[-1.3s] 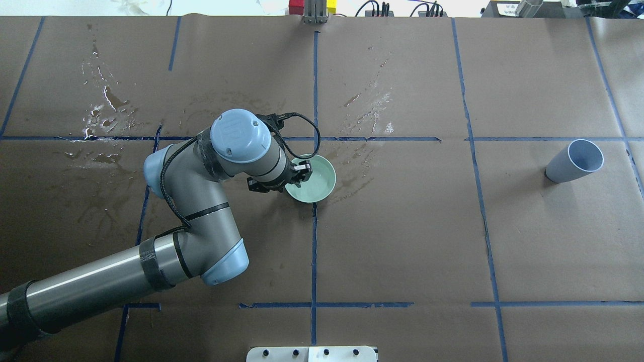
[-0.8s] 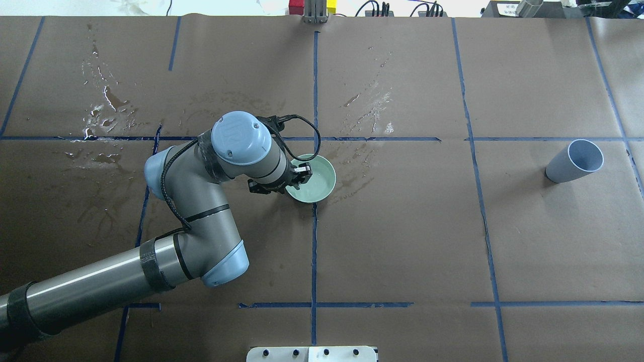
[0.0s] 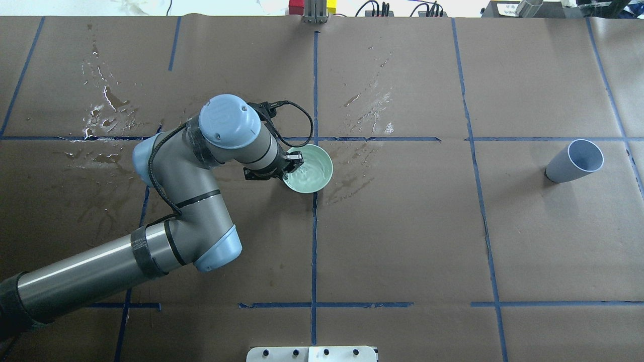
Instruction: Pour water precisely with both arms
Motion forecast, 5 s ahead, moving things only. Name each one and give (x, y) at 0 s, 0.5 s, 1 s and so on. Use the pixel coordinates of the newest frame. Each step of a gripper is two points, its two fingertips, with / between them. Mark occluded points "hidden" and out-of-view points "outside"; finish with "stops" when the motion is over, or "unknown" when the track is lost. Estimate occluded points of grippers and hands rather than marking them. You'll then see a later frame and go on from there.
pale green bowl: (307, 169) (268, 156) (193, 144) (102, 153) (72, 167) (52, 178) (54, 180) (55, 182) stops
robot's left gripper: (282, 177)/(283, 177) (244, 163)/(246, 163) (172, 149)/(173, 149) (81, 153)/(82, 153) (28, 171)/(30, 171) (26, 178)/(27, 178) (28, 180)/(29, 180) (26, 178)/(34, 179) (22, 168)/(42, 169) outside/(12, 152) outside

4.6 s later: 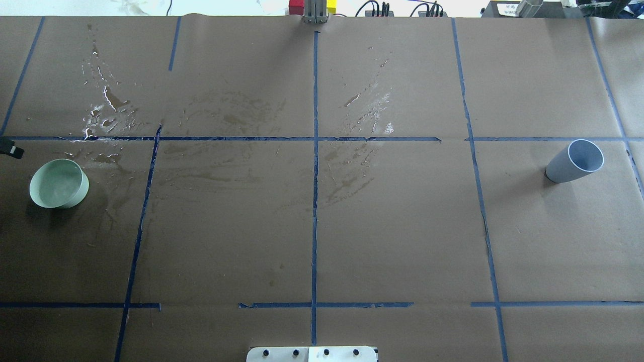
robot's left gripper: outside/(4, 150) outside outside outside outside outside outside outside outside outside outside

